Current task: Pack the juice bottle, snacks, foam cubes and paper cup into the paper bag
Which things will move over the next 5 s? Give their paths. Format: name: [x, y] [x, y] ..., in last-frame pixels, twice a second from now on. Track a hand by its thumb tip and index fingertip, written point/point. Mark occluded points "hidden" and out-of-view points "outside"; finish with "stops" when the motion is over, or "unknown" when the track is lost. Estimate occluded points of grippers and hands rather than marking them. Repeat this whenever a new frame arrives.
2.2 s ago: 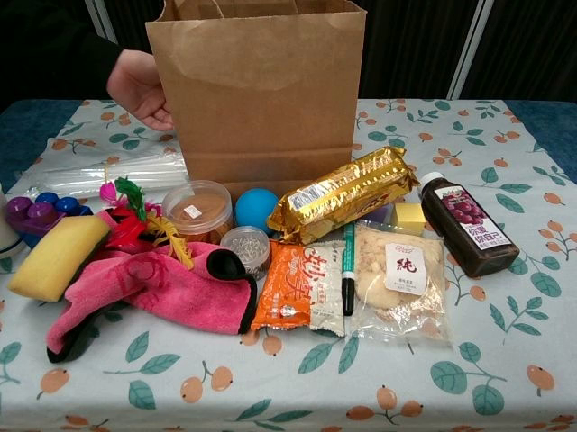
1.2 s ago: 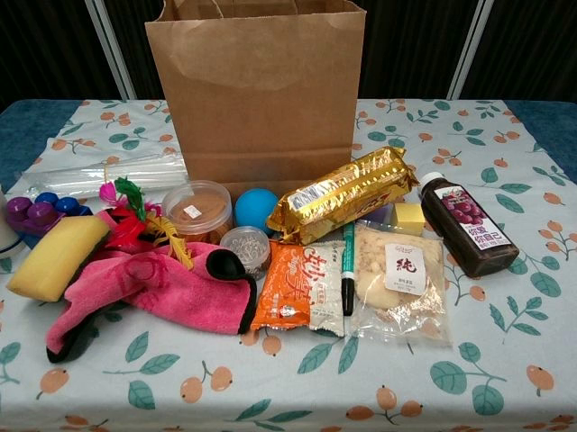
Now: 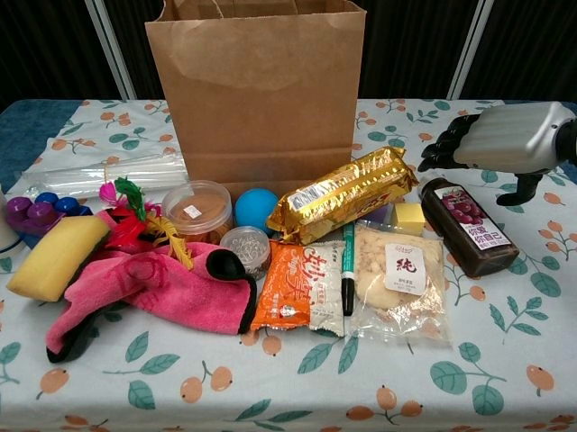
grape juice bottle: [468, 226] [470, 227] [497, 239] [495, 238] [495, 238] [495, 238] [495, 238] [497, 236] [507, 201] hidden hidden
silver and black robot hand: [497, 201]/[417, 169] [508, 212]/[422, 184] [572, 212]/[481, 166] [561, 219]/[477, 174] [544, 238]/[461, 193] [531, 255]/[453, 213] [521, 257]/[455, 226] [519, 253]/[464, 229] [528, 216]/[475, 188] outside outside

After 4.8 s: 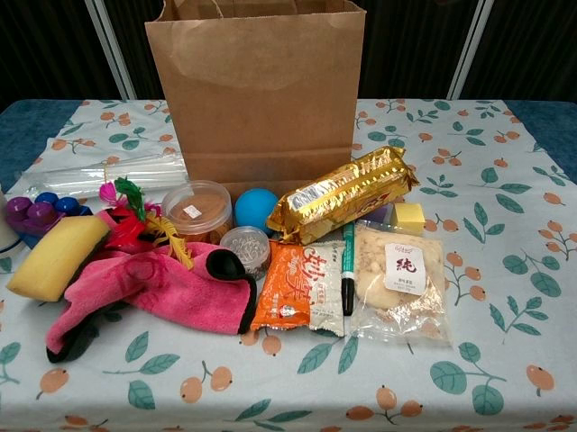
grape juice bottle: hidden hidden hidden [249, 2] [206, 4] [242, 23] hidden hidden hidden hidden hidden
brown paper bag: [260, 101] [260, 101] [260, 101] [260, 101] [260, 101] [261, 103] [260, 103] [260, 103] [245, 103] stops
silver and black robot hand: outside outside outside outside [225, 16]/[185, 2] [257, 34]/[220, 15] [261, 40]/[212, 13] [252, 31]/[207, 4] outside outside outside

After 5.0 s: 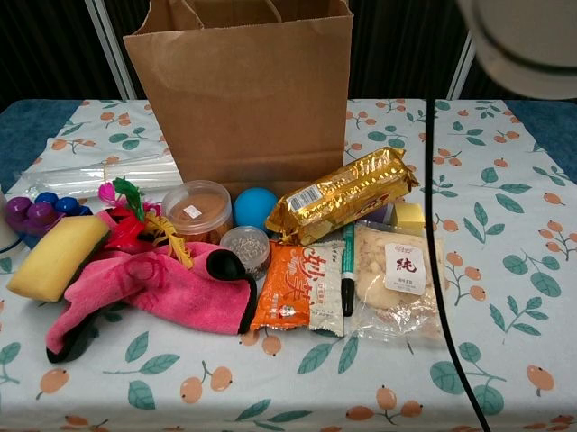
gold foil snack pack: [343, 196] [343, 196] [343, 196] [341, 196] [340, 196] [345, 196] [352, 196] hidden hidden [203, 5] [204, 8]
silver and black robot hand: outside outside [489, 212]/[440, 152] [446, 194]/[401, 119] [415, 201]/[372, 127] [393, 210]/[362, 153] [395, 206]/[377, 166] outside outside outside outside

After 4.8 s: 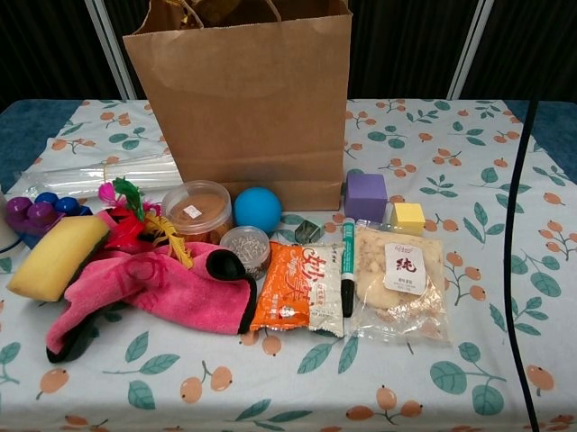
cake in clear wrapper: [399, 282] [399, 282] [399, 282] [399, 282] [399, 282] [399, 282] [398, 281] [400, 282] [407, 259] [390, 65] hidden
silver and black robot hand: outside outside outside outside [495, 275]/[424, 174] [459, 329]/[386, 219] [440, 323]/[367, 223] [423, 305]/[377, 249] [427, 278]/[389, 228] [430, 72]/[385, 45] outside

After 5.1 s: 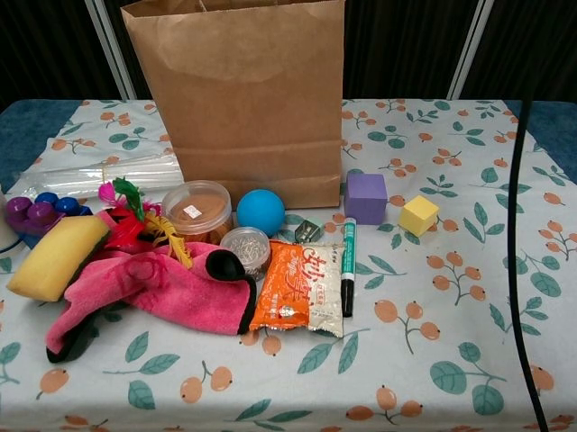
purple foam cube: [365, 198] [365, 198] [365, 198] [365, 198] [365, 198] [365, 198] [365, 198] [367, 199] [369, 167] hidden hidden
silver and black robot hand: outside outside outside outside [514, 77]/[505, 4] [440, 159]/[429, 92] [384, 208]/[372, 145] [368, 207]/[360, 163] [367, 175]/[362, 141] outside outside

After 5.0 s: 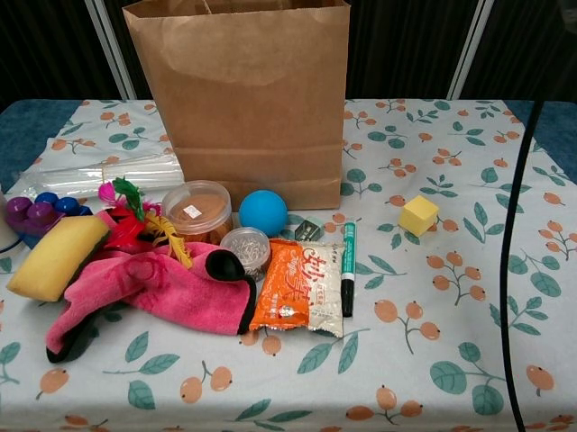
yellow foam cube: [418, 216] [418, 216] [418, 216] [418, 216] [418, 216] [418, 216] [420, 186] hidden hidden hidden hidden
silver and black robot hand: outside outside outside [456, 207]/[417, 155] [430, 229]/[392, 182] [422, 230]/[389, 190] [419, 200]/[400, 173] outside outside outside outside

